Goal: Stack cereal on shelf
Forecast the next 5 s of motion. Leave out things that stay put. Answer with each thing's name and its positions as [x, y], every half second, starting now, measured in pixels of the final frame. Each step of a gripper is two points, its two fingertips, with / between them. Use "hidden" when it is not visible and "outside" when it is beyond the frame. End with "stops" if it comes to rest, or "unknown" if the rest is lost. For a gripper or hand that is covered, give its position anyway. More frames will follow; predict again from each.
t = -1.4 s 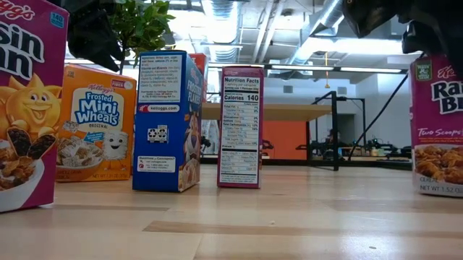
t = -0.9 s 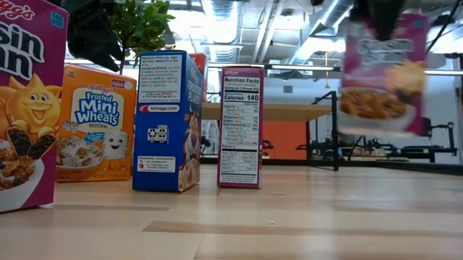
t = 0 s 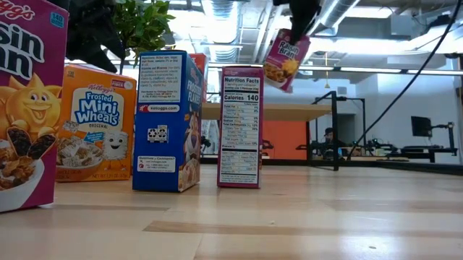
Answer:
purple Raisin Bran box: [286, 61] [289, 70] [291, 78] [294, 84] [294, 84] [294, 84] [294, 84] [293, 83] [283, 83] [263, 83] [242, 82]
robot's left gripper: [118, 72]/[127, 58] [117, 73]/[129, 58] [116, 73]/[130, 58] [116, 72]/[131, 58] [115, 72]/[130, 59] [114, 73]/[129, 61] [113, 73]/[129, 60] [110, 76]/[127, 63] stops
robot's right gripper: [291, 45]/[291, 49] [286, 60]/[286, 61] [282, 69]/[281, 71] [276, 57]/[276, 58] [313, 36]/[317, 43] [311, 62]/[316, 68] [302, 82]/[307, 86] [292, 92]/[296, 94] [285, 85]/[288, 87] [269, 77]/[272, 79] [238, 80]/[239, 82]

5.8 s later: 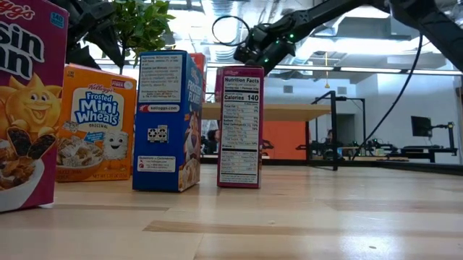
robot's left gripper: [107, 77]/[124, 66] [107, 77]/[124, 66] [107, 77]/[124, 66] [108, 77]/[123, 67] [110, 77]/[119, 67] [109, 78]/[113, 67] [106, 80]/[110, 70] [106, 80]/[111, 71] [106, 80]/[113, 70] [105, 80]/[116, 69] [104, 81]/[116, 69]
robot's right gripper: [231, 96]/[231, 97] [232, 97]/[233, 100] [241, 87]/[242, 91] [289, 54]/[292, 70] [289, 14]/[277, 40] [265, 39]/[237, 52] [276, 80]/[232, 80] [256, 65]/[237, 75] [263, 58]/[287, 77] [276, 63]/[305, 77] [270, 65]/[299, 77]

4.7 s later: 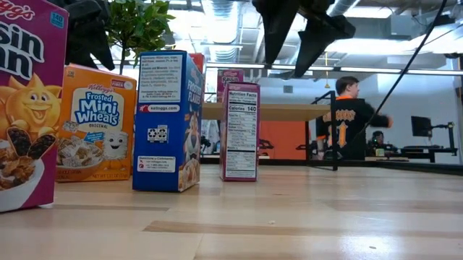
purple Raisin Bran box: [240, 131] [240, 131] [240, 131] [240, 131] [239, 131] [236, 131] [231, 131] [231, 131] [231, 84] [231, 81] [231, 78]
robot's left gripper: [105, 80]/[116, 69] [101, 82]/[113, 71] [102, 81]/[113, 66] [103, 79]/[114, 66] [103, 79]/[113, 66] [101, 81]/[110, 67] [101, 81]/[110, 67] [101, 81]/[109, 68] [101, 81]/[109, 68] [105, 75]/[111, 59] [104, 73]/[109, 58]
robot's right gripper: [271, 65]/[300, 77] [263, 55]/[291, 69] [244, 60]/[275, 72] [231, 74]/[270, 87] [217, 78]/[255, 92] [214, 109]/[254, 119] [222, 99]/[253, 108] [228, 101]/[248, 107] [235, 60]/[246, 66] [240, 46]/[243, 49] [242, 57]/[244, 61]

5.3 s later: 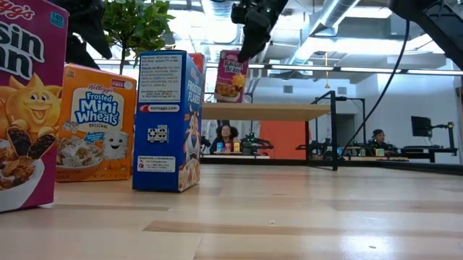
purple Raisin Bran box: [231, 77] [235, 81] [235, 82] [236, 82] [239, 82] [239, 83] [239, 83] [239, 83] [238, 83] [235, 83] [232, 84]
robot's left gripper: [103, 74]/[113, 58] [103, 74]/[116, 59] [102, 75]/[115, 61] [100, 76]/[112, 63] [99, 77]/[111, 65] [96, 79]/[109, 66] [96, 79]/[109, 66] [98, 78]/[111, 65] stops
robot's right gripper: [239, 62]/[240, 66] [240, 67]/[240, 70] [239, 67]/[239, 70] [243, 69]/[244, 73] [244, 69]/[245, 72] [250, 73]/[252, 76] [271, 54]/[273, 62] [292, 44]/[295, 59] [258, 72]/[265, 79] [253, 90]/[261, 95] [246, 82]/[254, 87]

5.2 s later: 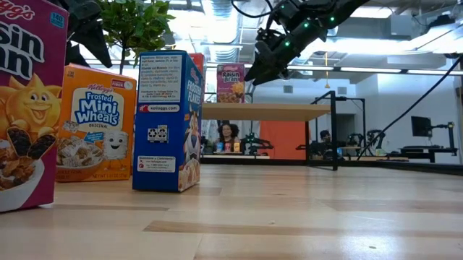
robot's left gripper: [97, 77]/[113, 66] [103, 73]/[118, 60] [118, 32]/[129, 13] [117, 22]/[126, 3] [105, 16]/outside [84, 28]/[83, 1] [75, 36]/[74, 12] [75, 40]/[78, 19] stops
robot's right gripper: [244, 79]/[252, 84] [248, 54]/[256, 59] outside outside outside outside outside outside outside outside [9, 2]/[13, 37]

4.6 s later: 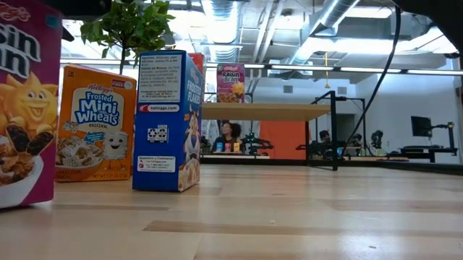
purple Raisin Bran box: [16, 104] [19, 105] [20, 99] [45, 69] [154, 43] [232, 46] [251, 56] [284, 30] [252, 56] [235, 74] [232, 78]
robot's right gripper: outside [20, 12]/[19, 42] [30, 22]/[26, 44] outside outside [237, 30]/[241, 37] [251, 42]/[253, 51] [284, 14]/[284, 26] [260, 41]/[262, 48] [239, 62]/[242, 68] [236, 59]/[240, 64]

